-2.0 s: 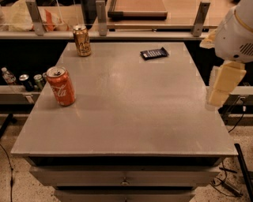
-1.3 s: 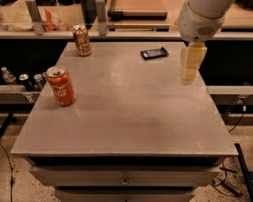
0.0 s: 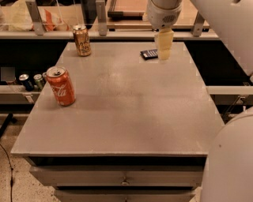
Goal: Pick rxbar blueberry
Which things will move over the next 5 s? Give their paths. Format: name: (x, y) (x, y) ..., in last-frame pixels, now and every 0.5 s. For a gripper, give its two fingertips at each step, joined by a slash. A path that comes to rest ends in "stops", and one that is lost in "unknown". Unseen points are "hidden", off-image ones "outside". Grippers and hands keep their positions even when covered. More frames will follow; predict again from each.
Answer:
robot gripper: (163, 62)/(153, 28) (161, 60)/(151, 30) (160, 59)/(152, 32) (160, 60)/(152, 35) (159, 60)/(153, 38) (158, 61)/(153, 40) (160, 63)/(154, 42) (161, 64)/(155, 43) (162, 65)/(156, 43) (161, 64)/(156, 43) (161, 63)/(155, 42)

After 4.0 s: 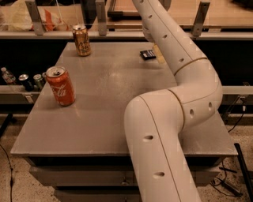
robot gripper: (162, 65)/(156, 43) (161, 64)/(156, 43) (161, 63)/(155, 42) (158, 65)/(154, 44) (152, 69)/(151, 47) (150, 68)/(149, 47) (148, 62)/(148, 42) (146, 57)/(148, 39) (144, 60)/(147, 42) (141, 64)/(146, 46) (139, 68)/(144, 50)

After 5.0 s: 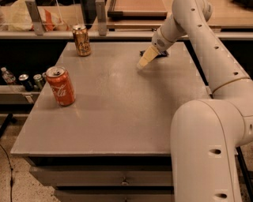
dark blue rxbar blueberry bar: (154, 54) (154, 54) (153, 56) (153, 58) (153, 59) (153, 59) (154, 54) (156, 49) (154, 46) (152, 44) (152, 42)
robot gripper: (139, 68)/(144, 50) (139, 68)/(144, 51) (140, 67)/(143, 55) (140, 65)/(142, 58) (141, 64)/(142, 60) (141, 64)/(143, 60) (144, 57)/(145, 54) (146, 50)/(148, 47) (147, 46)/(149, 43) (148, 42)/(150, 40) (148, 39)/(150, 37)

